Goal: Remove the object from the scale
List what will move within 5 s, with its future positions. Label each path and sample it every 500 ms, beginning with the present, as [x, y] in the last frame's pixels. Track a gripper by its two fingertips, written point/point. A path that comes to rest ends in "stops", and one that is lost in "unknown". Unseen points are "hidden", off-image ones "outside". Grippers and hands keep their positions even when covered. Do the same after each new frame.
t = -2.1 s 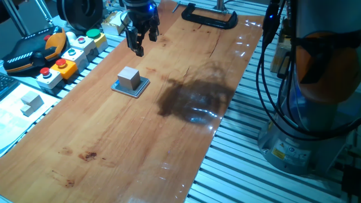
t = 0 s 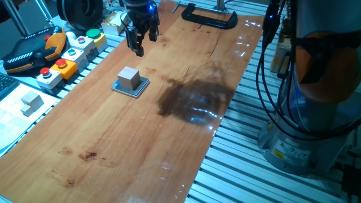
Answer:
gripper: [140, 55]/[154, 40] [140, 55]/[154, 40] [140, 55]/[154, 40] [141, 54]/[152, 44] [145, 52]/[149, 48] [145, 51]/[146, 51] [143, 55]/[143, 55] [141, 61]/[141, 61] stops

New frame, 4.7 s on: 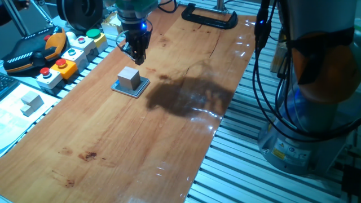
gripper: [139, 62]/[139, 62] [138, 63]/[138, 63] [138, 63]/[138, 63] [138, 63]/[138, 63] [138, 63]/[138, 63] [134, 63]/[134, 63] [126, 67]/[132, 62] [119, 70]/[132, 60] [119, 73]/[132, 60] [119, 75]/[132, 62] [120, 78]/[133, 64]

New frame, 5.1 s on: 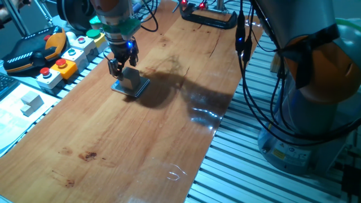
grey cube: [129, 78] [129, 78] [129, 78] [129, 78] [129, 78] [131, 73] [139, 65] [146, 61] [149, 63] stops
gripper: [120, 78]/[133, 65] [121, 80]/[134, 67] [122, 81]/[134, 68] [122, 82]/[134, 69] [124, 81]/[133, 71] [126, 76]/[134, 66] [134, 69]/[142, 59] [142, 65]/[149, 56] [145, 66]/[152, 57] [146, 68]/[153, 59] [146, 69]/[153, 60]

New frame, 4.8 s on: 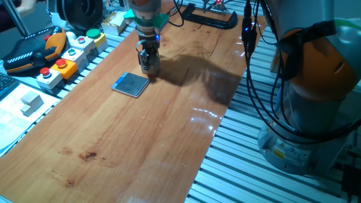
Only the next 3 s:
gripper: [146, 69]/[153, 60] [146, 69]/[153, 60] [144, 68]/[154, 56] [136, 63]/[147, 50] [130, 60]/[140, 51] [131, 58]/[133, 56] [133, 57]/[133, 57]

